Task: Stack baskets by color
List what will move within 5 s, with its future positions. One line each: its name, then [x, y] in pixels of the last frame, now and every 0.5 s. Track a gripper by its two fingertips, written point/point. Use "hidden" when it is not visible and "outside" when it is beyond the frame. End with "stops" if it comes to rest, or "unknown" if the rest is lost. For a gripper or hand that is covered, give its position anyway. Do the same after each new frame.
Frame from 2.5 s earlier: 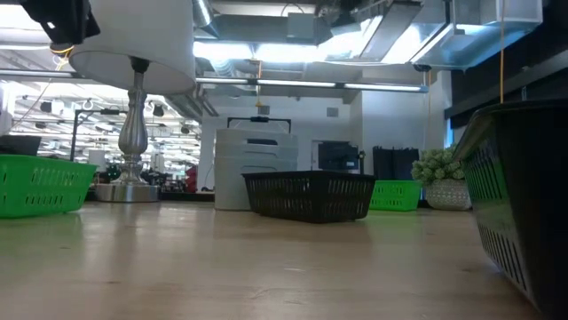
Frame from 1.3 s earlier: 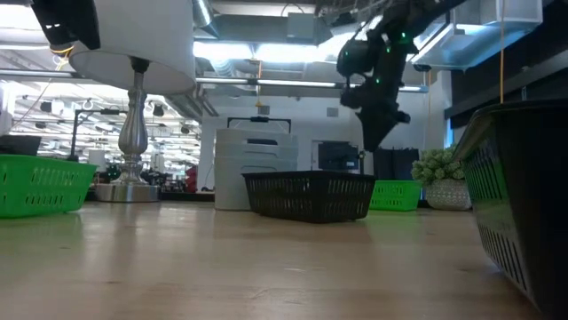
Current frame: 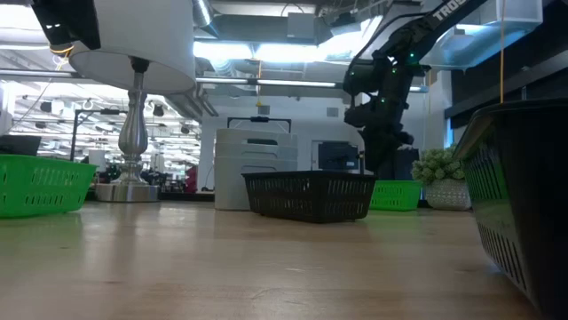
green plastic basket: [388, 195] [388, 195] [388, 194] [375, 178] [338, 103] [282, 20] hidden hidden hidden hidden hidden
green plastic basket: [32, 186] [32, 186] [32, 186] [32, 186] [32, 186] [32, 186] [32, 186] [32, 186] [36, 186] [47, 186] [57, 187]
robot's left gripper: [99, 38]/[97, 29] [99, 38]/[97, 29] [101, 39]/[99, 30] [101, 39]/[98, 30] [100, 40]/[98, 32] [103, 37]/[99, 28] [56, 81]/[52, 77] [38, 114]/[38, 113] [26, 160]/[26, 163] [92, 166]/[92, 166] [135, 91]/[135, 88]
robot's right gripper: [368, 170]/[372, 171] [380, 182]/[385, 182] [385, 196]/[389, 196] [378, 179]/[378, 179] [351, 103]/[351, 103] outside outside outside outside stops

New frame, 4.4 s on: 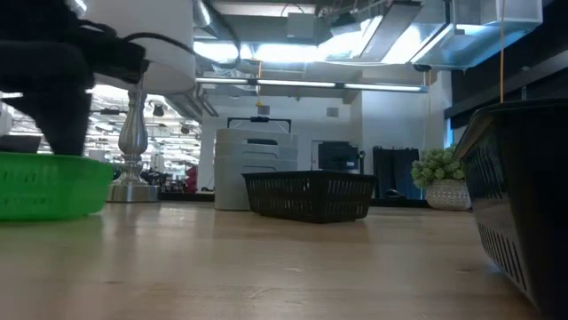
green plastic basket: hidden hidden hidden hidden [93, 20] [83, 75] [88, 88] [78, 89] [85, 144] [90, 177] [90, 177]
green plastic basket: [44, 186] [57, 187] [57, 187] [57, 187] [57, 187] [64, 187] [72, 188] [76, 187] [85, 187] [90, 187] [90, 187]
robot's left gripper: [75, 167]/[74, 168] [132, 119]/[131, 117] [118, 1]/outside outside outside outside outside outside outside outside outside
robot's right gripper: outside outside outside outside outside [115, 106]/[115, 106] [124, 95]/[124, 95] [142, 130]/[142, 130] [154, 143]/[153, 143] [145, 81]/[146, 83] outside

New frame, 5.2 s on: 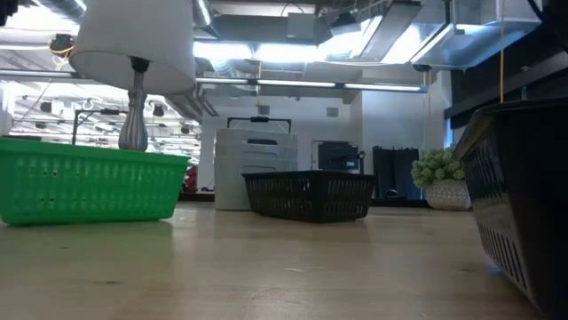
green plastic basket: [90, 177] [90, 177] [90, 177] [90, 177] [90, 177] [90, 177] [90, 177] [90, 177] [85, 177] [76, 179] [76, 179]
green plastic basket: [90, 187] [90, 187] [90, 187] [90, 187] [90, 187] [90, 187] [90, 187] [90, 187] [85, 187] [76, 188] [76, 188]
green plastic basket: hidden hidden hidden hidden hidden hidden [13, 40] [67, 74] [82, 123] [76, 162] [77, 170]
robot's left gripper: outside outside outside outside outside outside [9, 44]/[9, 44] [140, 68]/[140, 68] [139, 101]/[139, 101] [131, 106]/[133, 103] [141, 82]/[143, 77]

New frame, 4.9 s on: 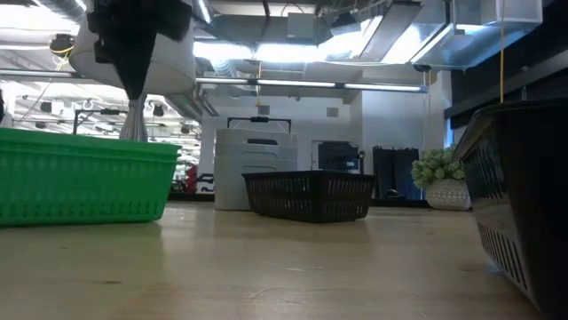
black plastic basket: [310, 196] [310, 196] [310, 196] [310, 196] [310, 196] [310, 196] [310, 196] [310, 196] [310, 196] [312, 196] [322, 196]
black plastic basket: [537, 204] [537, 204] [537, 204] [537, 204] [537, 204] [537, 204] [537, 204] [504, 170] [423, 83] [307, 77] [325, 108]
robot's left gripper: [136, 95]/[138, 91] [148, 13]/[148, 4] outside outside outside outside outside stops
robot's right gripper: outside outside outside outside/[467, 4] outside/[512, 20] [549, 34]/[529, 59] outside outside/[558, 210] [441, 161]/[441, 161] [290, 87]/[291, 87] [304, 118]/[304, 118]

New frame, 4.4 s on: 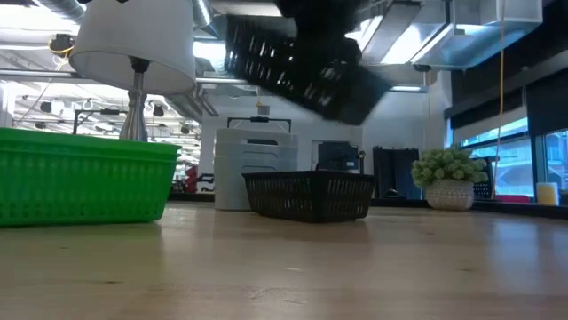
black plastic basket: [310, 196] [320, 196] [330, 197] [340, 198] [345, 200] stops
black plastic basket: [304, 71] [321, 101] [339, 132] [350, 142] [349, 171] [346, 191] stops
robot's right gripper: [296, 84]/[296, 84] [300, 113]/[300, 113] [324, 143]/[324, 143] [338, 142]/[338, 142] [339, 138]/[341, 141] [402, 40]/[402, 45] outside outside outside outside outside

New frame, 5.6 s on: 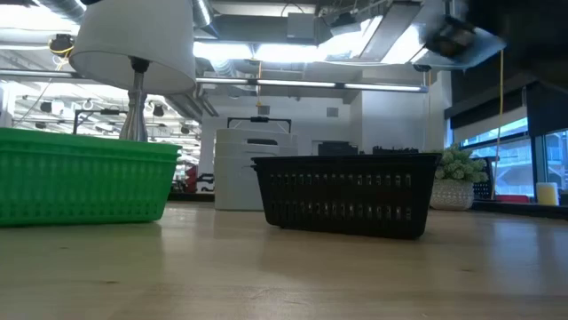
black plastic basket: [345, 200] [345, 200] [345, 200] [355, 201] [356, 201] [357, 201] [354, 201] [349, 200] [342, 199] stops
black plastic basket: [559, 40] [404, 43] [369, 111] [380, 114] [373, 134] [365, 154] [357, 168] [351, 172] [343, 177] [338, 181] [338, 181]
robot's right gripper: [535, 64]/[535, 65] [336, 42]/[336, 42] [298, 108]/[298, 108] [307, 113]/[307, 113] [311, 113]/[301, 113] [312, 112]/[301, 113] [305, 134]/[297, 135] [294, 115]/[288, 115] [287, 151]/[282, 151] [270, 108]/[266, 109] outside

